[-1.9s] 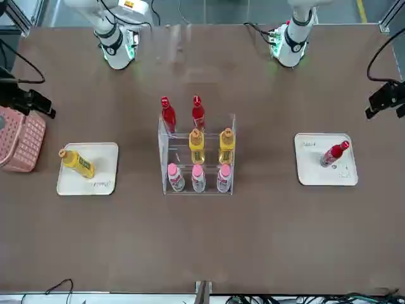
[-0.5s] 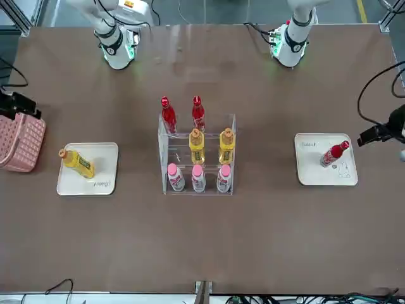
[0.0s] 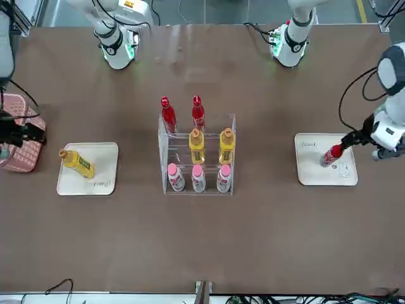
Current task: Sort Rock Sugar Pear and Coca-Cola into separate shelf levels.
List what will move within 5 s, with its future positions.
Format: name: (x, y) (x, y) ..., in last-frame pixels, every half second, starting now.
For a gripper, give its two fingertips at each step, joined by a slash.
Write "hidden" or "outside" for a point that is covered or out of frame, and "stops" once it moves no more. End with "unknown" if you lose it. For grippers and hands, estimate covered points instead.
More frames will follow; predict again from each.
red cola bottle: (333, 155) (333, 155) (333, 155) (333, 155) (333, 155) (336, 152) (331, 145) (296, 127) (263, 112) (244, 107) (231, 107)
left gripper: (44, 145)/(46, 139) (55, 153)/(57, 148) (62, 152)/(64, 147) (69, 154)/(71, 147) (72, 154)/(74, 148) (74, 155)/(76, 148) (74, 155)/(75, 148) (72, 155)/(74, 149) stops
right gripper: (339, 144)/(342, 151) (334, 143)/(337, 148) (335, 142)/(338, 148) (335, 142)/(338, 148) (337, 142)/(340, 147) (341, 141)/(344, 146) (338, 132)/(341, 137) (299, 113)/(303, 118) (264, 96)/(268, 100) (243, 91)/(248, 95) (228, 92)/(232, 96)

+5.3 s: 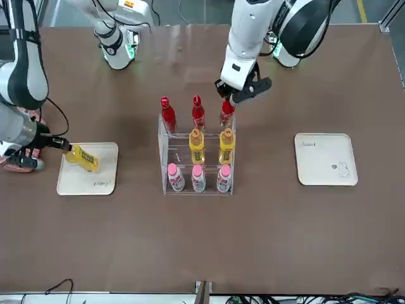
yellow pear drink bottle: (82, 158) (84, 150) (114, 140) (137, 127) (151, 127) (159, 131) (162, 137) (165, 143) (168, 143) (171, 145) (172, 147)
left gripper: (70, 151)/(72, 146) (72, 142)/(73, 136) (105, 126)/(107, 120) (131, 111)/(134, 106) (145, 112)/(148, 107) (153, 118)/(155, 113) (155, 126)/(157, 121) (159, 133)/(161, 128) (163, 134)/(165, 129) (168, 135)/(170, 130) (171, 135)/(173, 130)
right gripper: (223, 96)/(228, 100) (219, 99)/(223, 103) (215, 103)/(220, 106) (211, 105)/(219, 109) (216, 110)/(224, 114) (241, 122)/(248, 127) (287, 142)/(291, 148) (305, 142)/(309, 148) (329, 136)/(331, 144) (349, 116)/(351, 124) (361, 103)/(363, 110)

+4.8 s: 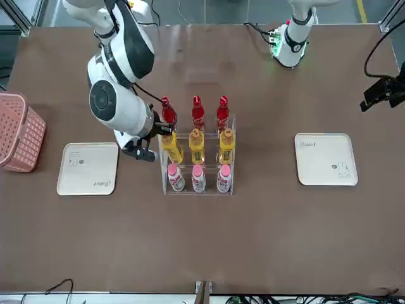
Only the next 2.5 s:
left gripper: (170, 135)/(172, 130) (170, 138)/(172, 132) (163, 148)/(166, 140) (118, 167)/(120, 160) (70, 168)/(72, 161) (53, 126)/(56, 118)
right gripper: (361, 105)/(363, 112) (360, 101)/(362, 108) (354, 101)/(356, 108) stops

